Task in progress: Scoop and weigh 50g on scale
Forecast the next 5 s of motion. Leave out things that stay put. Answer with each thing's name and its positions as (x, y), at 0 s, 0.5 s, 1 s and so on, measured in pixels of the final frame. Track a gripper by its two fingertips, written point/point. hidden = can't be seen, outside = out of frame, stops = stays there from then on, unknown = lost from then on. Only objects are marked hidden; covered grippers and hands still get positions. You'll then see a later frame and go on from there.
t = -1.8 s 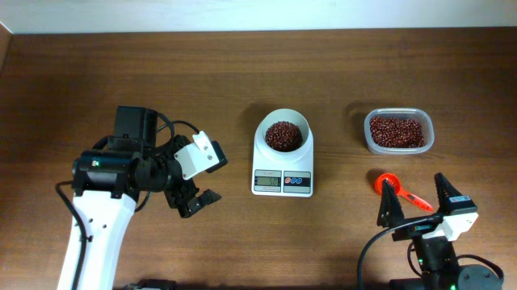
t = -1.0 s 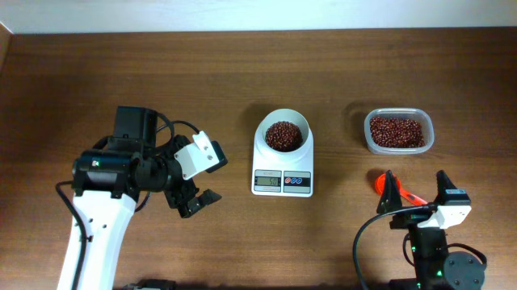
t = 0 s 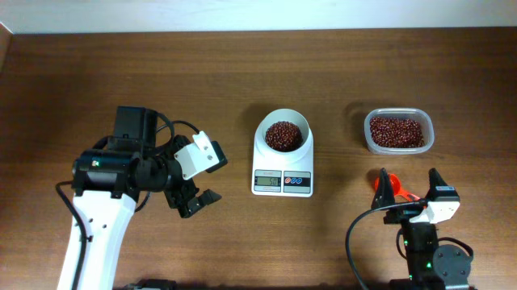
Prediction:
robot's left gripper: (202, 158)/(220, 198) (202, 158)/(220, 198) (202, 158)/(220, 198) (202, 158)/(220, 198) (202, 158)/(220, 198) (202, 158)/(220, 198) (202, 158)/(220, 198) (202, 158)/(220, 198) (202, 158)/(220, 198) (203, 158)/(220, 198) (176, 181)/(210, 221)
robot's right gripper: (384, 169)/(430, 169) (382, 167)/(428, 167) (382, 167)/(427, 167) (376, 173)/(419, 173) (375, 174)/(418, 174) (377, 175)/(422, 173) stops

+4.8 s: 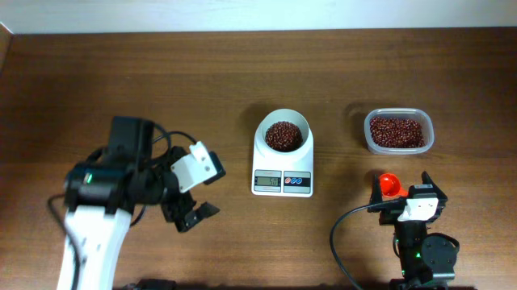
robot's left gripper: (200, 170)/(218, 211) (143, 199)/(194, 226) (146, 187)/(195, 202) (144, 169)/(192, 179) (153, 172)/(196, 180) (152, 173)/(196, 180) stops

